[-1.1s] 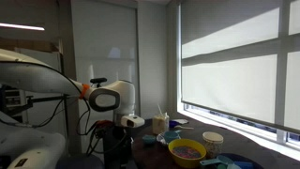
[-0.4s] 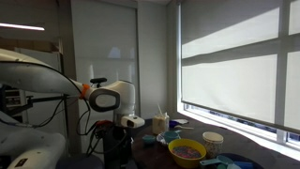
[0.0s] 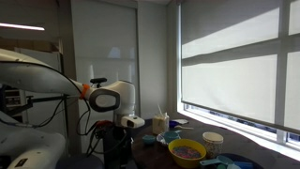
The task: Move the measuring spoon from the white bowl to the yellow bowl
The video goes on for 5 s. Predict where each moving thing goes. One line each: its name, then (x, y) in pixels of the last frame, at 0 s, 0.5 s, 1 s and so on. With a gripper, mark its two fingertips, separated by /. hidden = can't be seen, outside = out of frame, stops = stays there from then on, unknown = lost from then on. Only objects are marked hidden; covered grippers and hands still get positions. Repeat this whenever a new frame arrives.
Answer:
teal measuring spoon: (172, 137) (172, 137) (172, 137) (172, 137) (172, 137) (172, 137) (172, 137) (172, 137) (172, 136) (172, 134) (176, 127)
gripper: outside/(121, 161) (136, 159)/(133, 149) (154, 127)/(148, 122) (155, 124)/(148, 120) (161, 119)/(154, 114) (170, 129)/(164, 121) (169, 133)/(164, 125) (168, 136)/(166, 126) (171, 140)/(171, 132) (172, 138)/(172, 136) (175, 132)/(175, 132)

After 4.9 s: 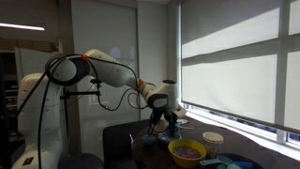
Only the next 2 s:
teal measuring spoon: (173, 131) (183, 119) (179, 136) (181, 147) (181, 148)
gripper: (173, 136)/(173, 135) (182, 124)/(182, 124) (174, 143)/(174, 143) (173, 153)/(175, 151) (178, 141)/(183, 133)

